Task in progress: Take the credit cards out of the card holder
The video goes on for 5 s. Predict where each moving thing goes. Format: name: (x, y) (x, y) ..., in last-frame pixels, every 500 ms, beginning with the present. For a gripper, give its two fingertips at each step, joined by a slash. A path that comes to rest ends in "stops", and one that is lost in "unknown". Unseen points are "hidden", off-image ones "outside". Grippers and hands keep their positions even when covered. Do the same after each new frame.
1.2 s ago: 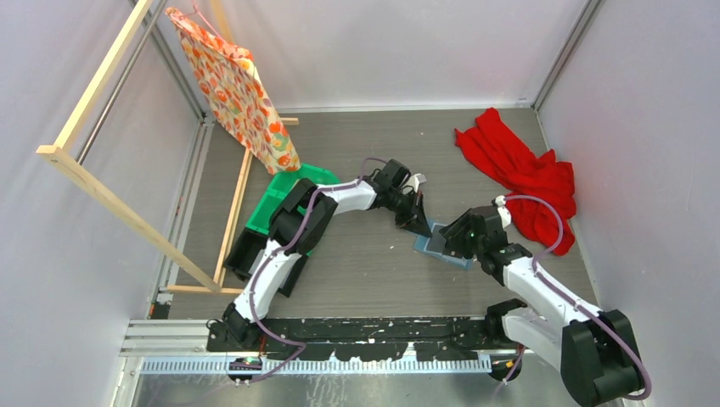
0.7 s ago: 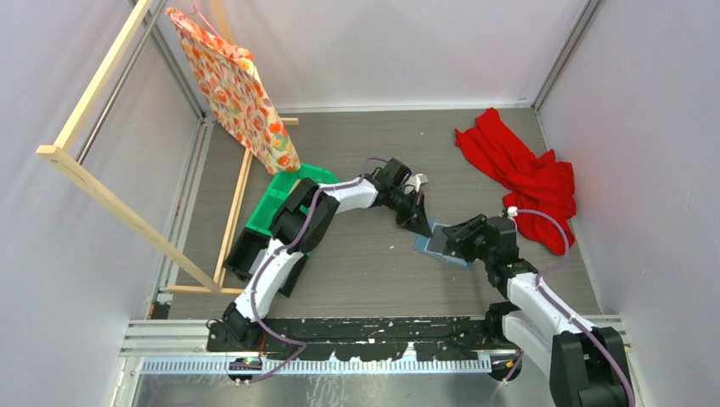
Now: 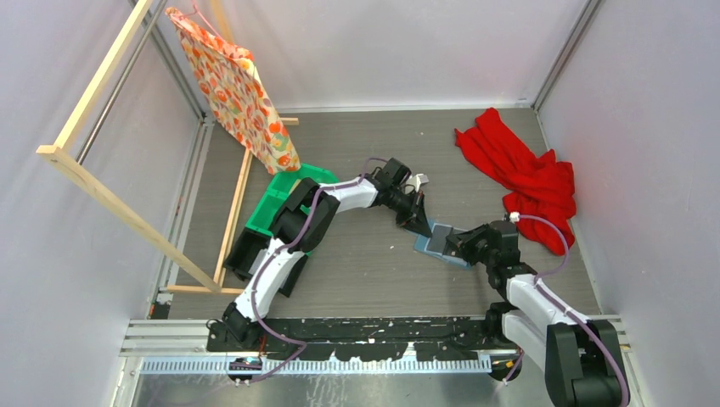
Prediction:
black credit card: (443, 241) (449, 245) (453, 252) (447, 245) (435, 233) (416, 225) (401, 223) (396, 219) (390, 212) (331, 220) (291, 227)
blue card holder: (443, 245) (441, 246) (440, 246) (433, 244) stops
robot's left gripper: (431, 237)/(431, 237) (429, 236)/(429, 236) (427, 236)/(427, 236) (409, 233)/(415, 233) (385, 226)/(396, 226) (375, 231)/(383, 227) (391, 220)/(394, 215) (396, 221)/(396, 221) (391, 215)/(391, 215) (338, 192)/(338, 192) (275, 219)/(276, 219)
robot's right gripper: (448, 238)/(448, 239) (455, 244)/(455, 244) (462, 253)/(462, 253) (459, 250)/(459, 251) (443, 231)/(443, 231) (427, 221)/(427, 221) (408, 221)/(408, 221) (406, 215)/(406, 215) (403, 212)/(405, 214) (410, 209)/(423, 217) (414, 217)/(431, 225)

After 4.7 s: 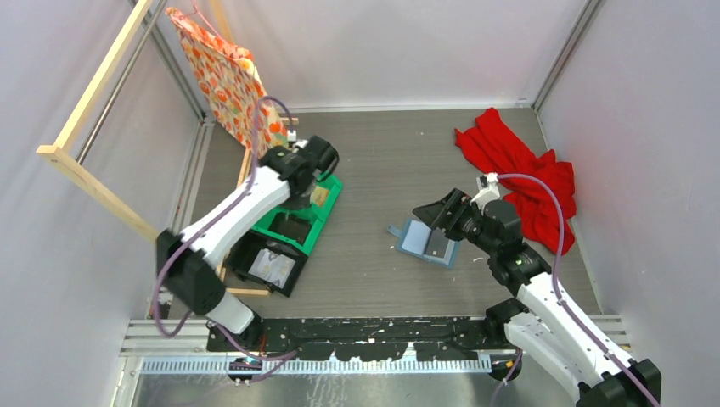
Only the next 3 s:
robot's left gripper: (289, 206)/(289, 206) (277, 212)/(277, 212) (280, 217)/(280, 217) (280, 219)/(290, 228) (285, 213)/(300, 223) (312, 192)/(333, 197) (320, 196)/(341, 201)
robot's right gripper: (415, 210)/(431, 218) (412, 219)/(430, 227) (409, 218)/(426, 227) (414, 219)/(430, 227) (417, 223)/(435, 233) (482, 152)/(516, 173) (514, 169)/(552, 191)

